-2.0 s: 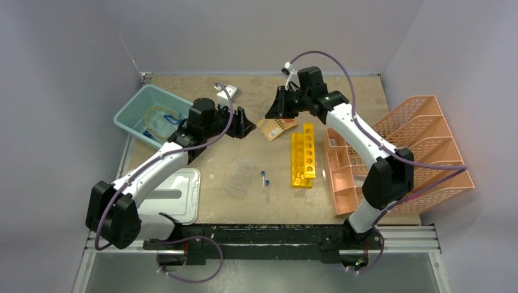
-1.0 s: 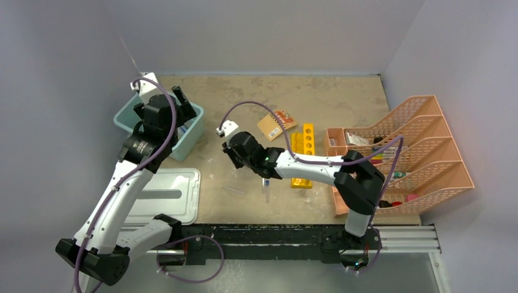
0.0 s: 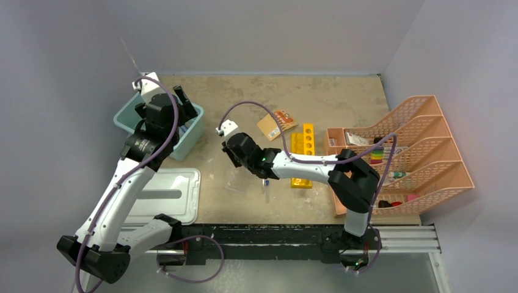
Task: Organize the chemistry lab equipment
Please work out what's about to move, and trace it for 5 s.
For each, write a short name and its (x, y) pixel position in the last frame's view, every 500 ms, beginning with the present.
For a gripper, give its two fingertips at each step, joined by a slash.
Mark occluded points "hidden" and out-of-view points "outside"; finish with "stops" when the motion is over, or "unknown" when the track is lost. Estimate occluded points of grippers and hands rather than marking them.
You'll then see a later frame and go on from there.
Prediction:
blue-capped tube 2: (263, 180) (263, 180) (263, 180) (263, 180) (263, 180) (263, 180) (263, 180) (263, 180) (263, 180) (264, 172) (268, 139)
robot's left gripper: (163, 114)/(187, 103) (163, 114)/(187, 103) (164, 115)/(187, 104) (167, 116)/(190, 106) (168, 117)/(191, 106) (168, 117)/(191, 106) (175, 121)/(197, 111) (195, 137)/(214, 131) (197, 137)/(215, 132) (198, 138)/(216, 133) (229, 128)/(243, 127)
robot's right gripper: (231, 153)/(233, 152) (234, 155)/(236, 153) (235, 157)/(237, 155) (234, 158)/(235, 157) (234, 158)/(236, 157) (235, 167)/(247, 158) (250, 153)/(262, 150) (261, 177)/(268, 175) (260, 174)/(266, 173) (260, 171)/(262, 170) (265, 128)/(267, 128)

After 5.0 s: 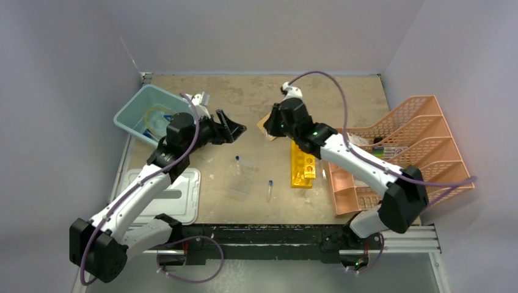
blue-capped tube 2: (268, 135) (274, 109) (274, 109) (272, 116) (270, 121) hidden hidden hidden (247, 169) (244, 168) (243, 168)
robot's left gripper: (231, 127)/(245, 127) (264, 112)/(271, 113) (277, 115)/(278, 115) (273, 123)/(274, 124) (272, 127)/(273, 129) (251, 115)/(260, 122) (202, 118)/(217, 118) (198, 127)/(212, 125) (192, 129)/(206, 126) stops
robot's right gripper: (266, 125)/(267, 125) (275, 97)/(276, 98) (275, 99)/(276, 99) (275, 106)/(281, 108) (272, 117)/(273, 118) (281, 112)/(283, 112) (265, 148)/(266, 147) (252, 151)/(254, 149) (245, 163)/(246, 161) (239, 159)/(241, 157) (238, 159)/(239, 157)

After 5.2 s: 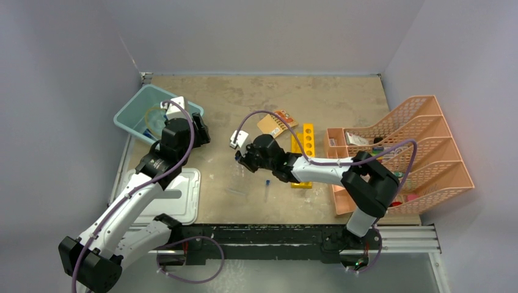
blue-capped tube 3: (267, 190) (267, 190) (267, 190) (267, 190) (267, 190) (268, 189) (270, 173) (269, 142) (261, 131) (259, 133) (256, 139)
robot's left gripper: (191, 130)/(206, 127) (191, 130)/(206, 127) (191, 130)/(206, 127) (189, 130)/(207, 127) (191, 131)/(209, 127) (192, 131)/(210, 127) (199, 133)/(216, 130) (245, 136)/(256, 135) (263, 137)/(265, 138) (258, 141)/(260, 142) (255, 147)/(256, 148)
robot's right gripper: (238, 161)/(239, 159) (238, 164)/(241, 160) (236, 166)/(245, 153) (259, 173)/(270, 169) (267, 184)/(280, 182) (268, 185)/(272, 184) (268, 172)/(269, 172) (266, 125)/(267, 125) (261, 122)/(262, 122) (260, 122)/(266, 122) (258, 133)/(263, 132)

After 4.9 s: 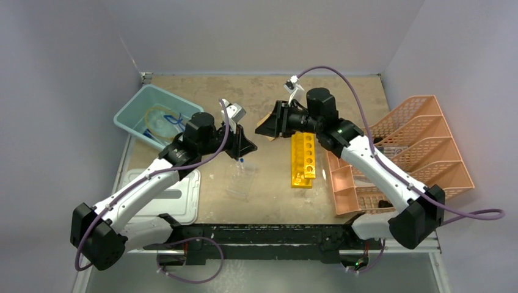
blue-capped tube 3: (256, 138) (257, 141) (258, 142) hidden hidden (247, 166) (247, 166) (246, 166) hidden (247, 166) (247, 166)
robot's left gripper: (255, 145)/(257, 147) (256, 149)/(257, 150) (248, 144)/(257, 151) (206, 124)/(222, 125) (197, 123)/(214, 122) (197, 125)/(214, 124) (197, 124)/(214, 123) (197, 124)/(214, 123) (197, 124)/(214, 123) (198, 132)/(216, 130) (199, 154)/(215, 151)
robot's right gripper: (256, 130)/(262, 130) (257, 133)/(261, 133) (260, 135)/(261, 135) (256, 146)/(257, 145) (246, 153)/(248, 151) (244, 157)/(245, 155) (244, 159)/(245, 158) (244, 163)/(246, 160) (242, 164)/(251, 152) (256, 145)/(270, 138) (277, 142)/(291, 142)

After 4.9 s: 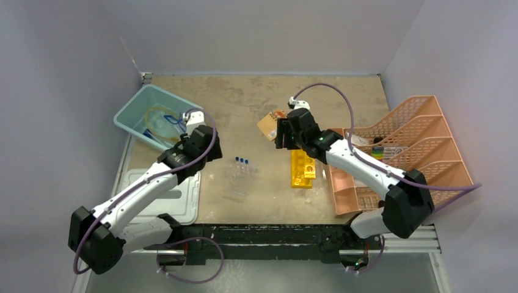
long clear glass test tube: (324, 174) (324, 174) (324, 175) (324, 175) (322, 177) (318, 178) (319, 172) (321, 158) (322, 128) (318, 126) (309, 121)
robot's left gripper: (199, 151)/(216, 147) (203, 146)/(216, 143) (220, 124)/(233, 122) (225, 125)/(238, 123) (226, 123)/(238, 121) (227, 122)/(239, 119) (235, 123)/(247, 121) (272, 120)/(286, 121) (313, 133)/(322, 139) (320, 134)/(322, 135) (306, 132)/(308, 134)
robot's right gripper: (276, 141)/(290, 140) (294, 125)/(302, 126) (324, 143)/(326, 143) (318, 157)/(324, 158) (314, 158)/(322, 159) (311, 164)/(318, 164) (317, 160)/(320, 160) (324, 132)/(328, 133) (326, 103)/(330, 104) (320, 101)/(327, 104) (312, 103)/(323, 106)

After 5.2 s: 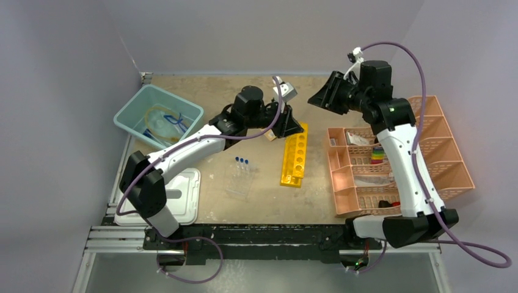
robot's left gripper: (301, 126)/(303, 129) (294, 124)/(296, 127) (278, 113)/(287, 120) (263, 110)/(274, 112) (259, 113)/(270, 114) (260, 114)/(271, 115) (261, 109)/(273, 110) (263, 108)/(275, 108) (263, 108)/(275, 108) (256, 105)/(271, 105) (202, 76)/(224, 71)
robot's right gripper: (311, 100)/(318, 103) (301, 103)/(304, 105) (317, 95)/(321, 96) (310, 105)/(315, 104) (305, 106)/(310, 105) (306, 114)/(310, 113) (307, 116)/(311, 116) (308, 120)/(312, 119) (308, 120)/(312, 120) (303, 116)/(319, 115) (286, 90)/(301, 88)

